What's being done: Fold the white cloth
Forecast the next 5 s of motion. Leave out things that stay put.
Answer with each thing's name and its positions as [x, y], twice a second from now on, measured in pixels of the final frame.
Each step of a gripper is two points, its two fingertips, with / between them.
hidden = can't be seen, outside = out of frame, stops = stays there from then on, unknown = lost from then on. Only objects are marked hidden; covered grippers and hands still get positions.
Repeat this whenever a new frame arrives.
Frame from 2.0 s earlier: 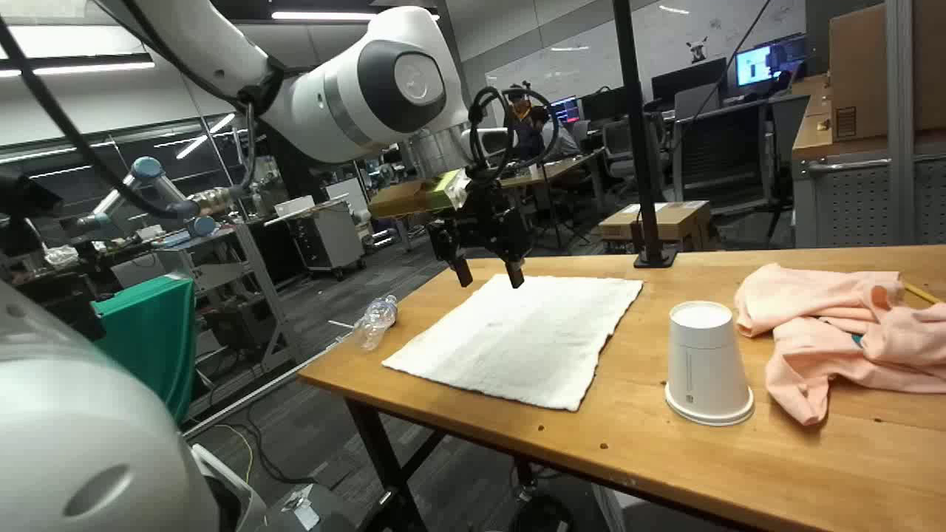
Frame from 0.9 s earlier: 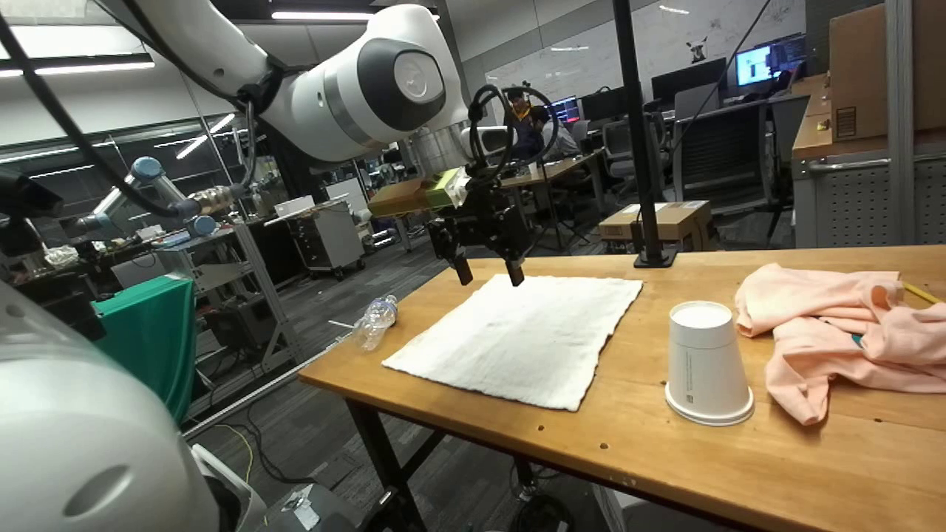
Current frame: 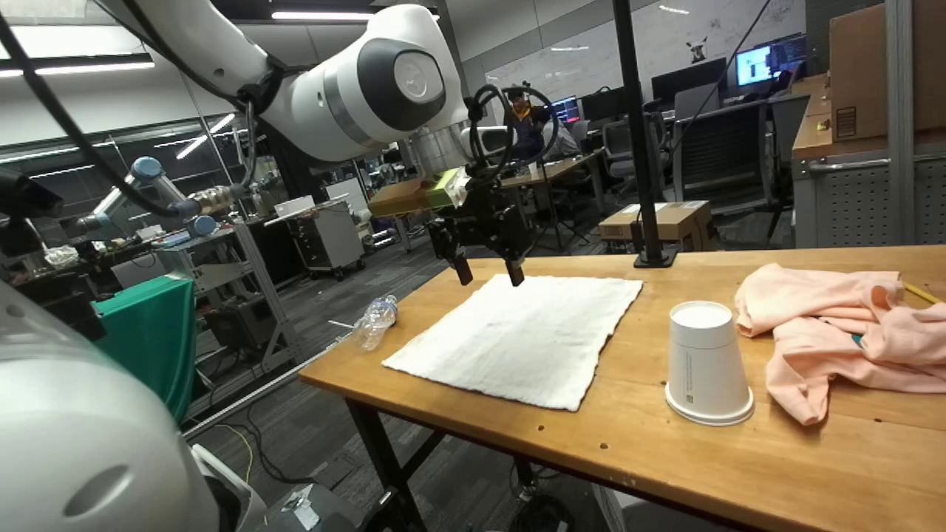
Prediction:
gripper: [518, 282]/[470, 283] [525, 285]/[476, 285] [597, 280]/[543, 278] [618, 320]/[563, 310] [603, 375]/[557, 349] [601, 408]/[558, 375] [599, 416]/[562, 385] [592, 412]/[579, 401] [598, 416]/[595, 414] [578, 331]/[576, 331] [545, 281]/[543, 281]

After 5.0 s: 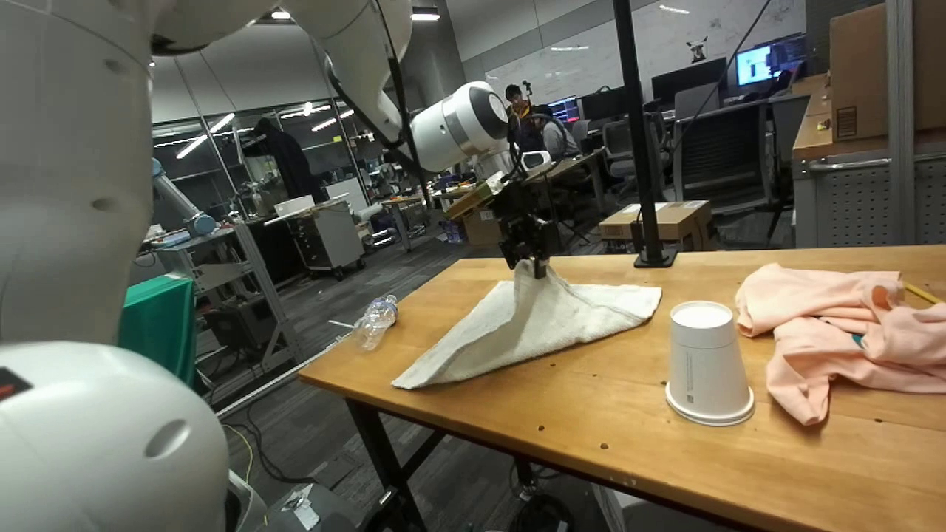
gripper: [545, 281]/[543, 281] [532, 253]/[531, 253] [519, 256]/[510, 254] [554, 254]/[532, 248] [611, 262]/[581, 256] [637, 258]/[606, 253] [637, 272]/[607, 266] [644, 282]/[615, 275] [643, 297]/[615, 289] [637, 300]/[620, 295] [617, 277]/[615, 276]

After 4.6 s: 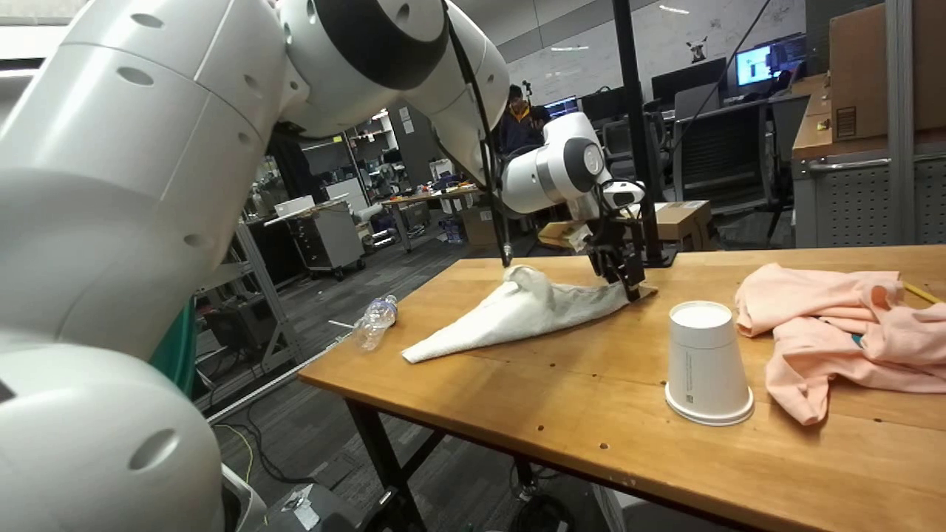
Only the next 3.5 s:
white cloth: [522, 310] [515, 310] [509, 310] [493, 310] [476, 313] [471, 320] stops
gripper: [635, 300]/[621, 296] [607, 266]/[605, 265] [565, 248]/[564, 249] [505, 241]/[504, 242] [440, 265]/[439, 266] [450, 280]/[446, 281] [454, 283]/[437, 285] [454, 267]/[432, 264]

